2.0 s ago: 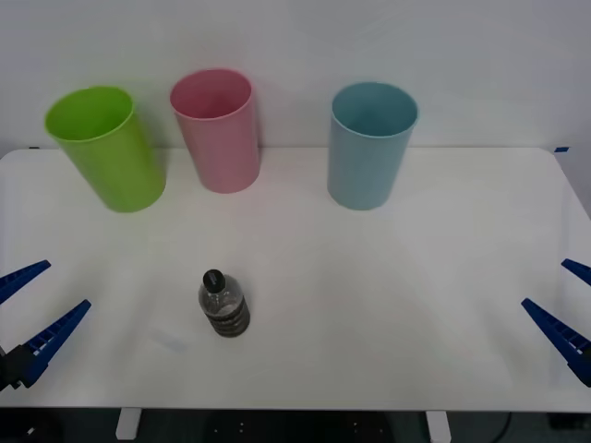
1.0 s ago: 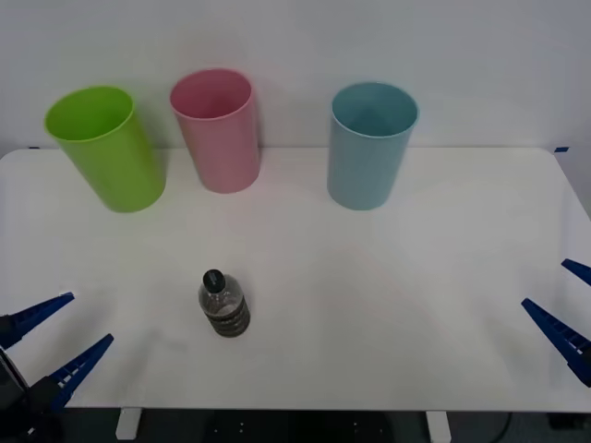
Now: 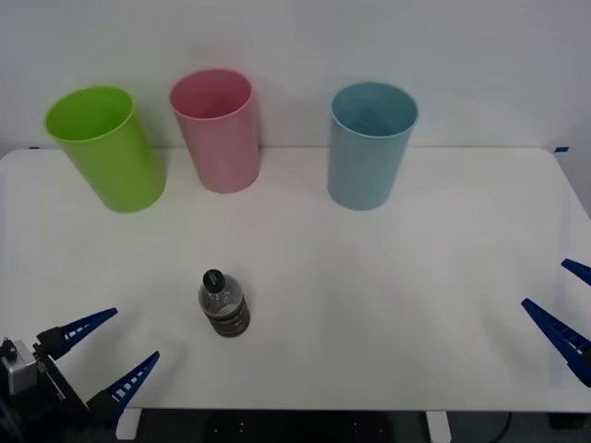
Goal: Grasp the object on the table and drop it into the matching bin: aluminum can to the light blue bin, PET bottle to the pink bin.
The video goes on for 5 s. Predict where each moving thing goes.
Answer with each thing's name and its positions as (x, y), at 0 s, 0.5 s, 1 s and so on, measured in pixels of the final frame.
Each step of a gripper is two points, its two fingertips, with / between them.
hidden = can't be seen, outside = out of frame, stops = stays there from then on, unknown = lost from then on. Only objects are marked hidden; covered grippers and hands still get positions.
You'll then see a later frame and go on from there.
PET bottle with black cap: (224, 305) (224, 305) (224, 305) (224, 305) (224, 305) (224, 305) (221, 298) (207, 294) (175, 281) (154, 253) (146, 214)
robot's left gripper: (153, 351)/(114, 312) (174, 342)/(137, 306) (203, 330)/(167, 295) (228, 322)/(191, 286) (246, 312)/(211, 277) (251, 310)/(216, 274) (238, 293)/(228, 283) (224, 288)/(217, 282) (190, 274)/(182, 269) (168, 244)/(159, 240) (162, 204)/(153, 201)

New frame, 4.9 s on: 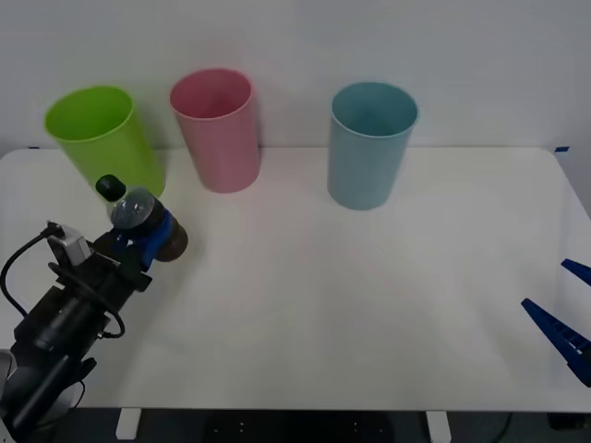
PET bottle with black cap: (146, 221) (147, 166) (137, 113) (140, 68) (167, 42) (185, 32) (195, 29) (213, 86) (223, 128) (226, 140) (228, 140)
robot's left gripper: (160, 211)/(151, 208) (166, 157)/(156, 155) (154, 104)/(145, 103) (151, 54)/(140, 55) (178, 34)/(167, 34) (194, 26)/(183, 26) (205, 23)/(194, 23) (219, 22)/(181, 23) (224, 26)/(173, 28) (215, 38)/(165, 40) (203, 70)/(156, 66)

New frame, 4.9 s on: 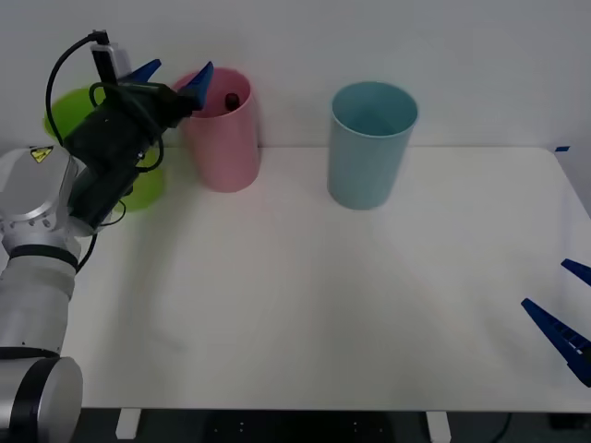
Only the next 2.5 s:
robot's left gripper: (205, 65)/(158, 62) (177, 96)/(133, 85) (135, 131)/(90, 114) (94, 179)/(46, 154) (61, 230)/(12, 196) (45, 270)/outside

